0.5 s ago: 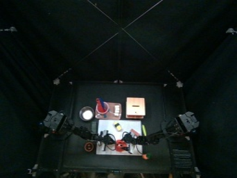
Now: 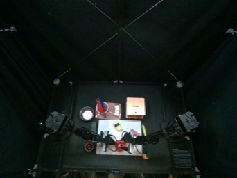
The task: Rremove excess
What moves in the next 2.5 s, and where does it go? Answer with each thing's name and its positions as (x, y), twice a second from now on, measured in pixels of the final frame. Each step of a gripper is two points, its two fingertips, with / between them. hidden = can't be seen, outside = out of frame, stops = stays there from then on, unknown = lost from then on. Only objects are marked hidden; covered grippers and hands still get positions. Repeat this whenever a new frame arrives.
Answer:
red dough cutout: (120, 145) (120, 145) (120, 145) (121, 143) (122, 141) (122, 139)
robot's right gripper: (120, 148)/(121, 140) (119, 148)/(120, 141) (119, 147)/(119, 144) (119, 147)/(119, 144) (118, 145)/(118, 142) (122, 141)/(122, 138)

